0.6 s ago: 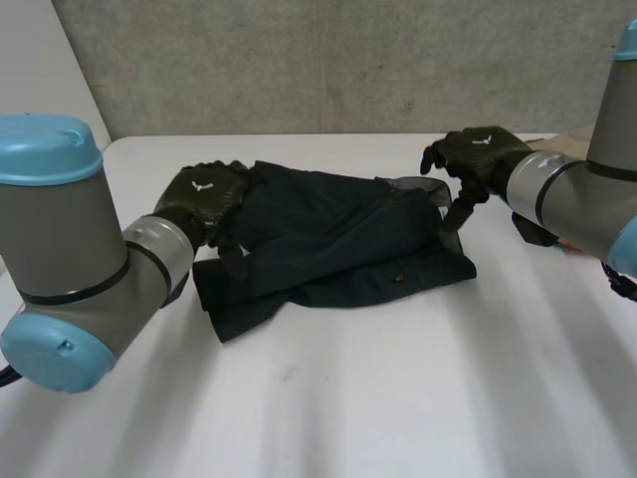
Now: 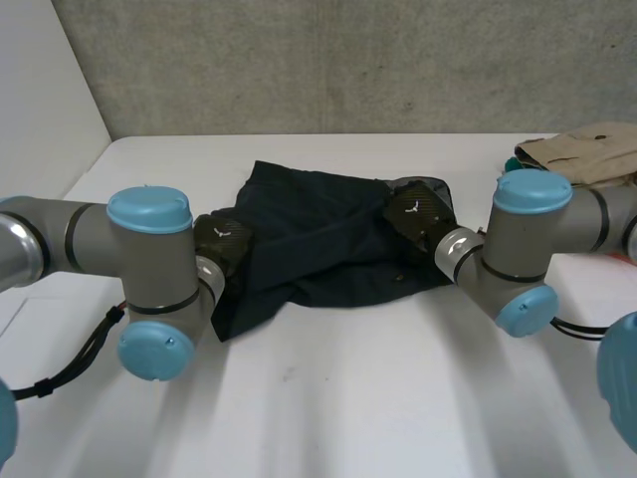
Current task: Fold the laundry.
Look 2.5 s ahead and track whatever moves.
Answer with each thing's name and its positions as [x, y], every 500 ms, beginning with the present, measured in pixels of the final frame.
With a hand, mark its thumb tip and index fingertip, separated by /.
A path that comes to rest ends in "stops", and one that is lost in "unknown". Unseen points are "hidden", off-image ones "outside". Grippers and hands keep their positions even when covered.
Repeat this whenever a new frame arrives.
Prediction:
dark navy shorts: [330, 245] [349, 274] [359, 196] [345, 115] [330, 242] [338, 299]
left robot hand: [237, 283]/[244, 259] [233, 312]/[244, 288] [230, 330]/[245, 306] outside [226, 300]/[231, 278] [224, 380]/[236, 358]
right robot hand: [406, 247]/[391, 227] [462, 288]/[445, 269] [496, 313]/[477, 294] outside [420, 276]/[406, 257] [454, 351]/[438, 333]

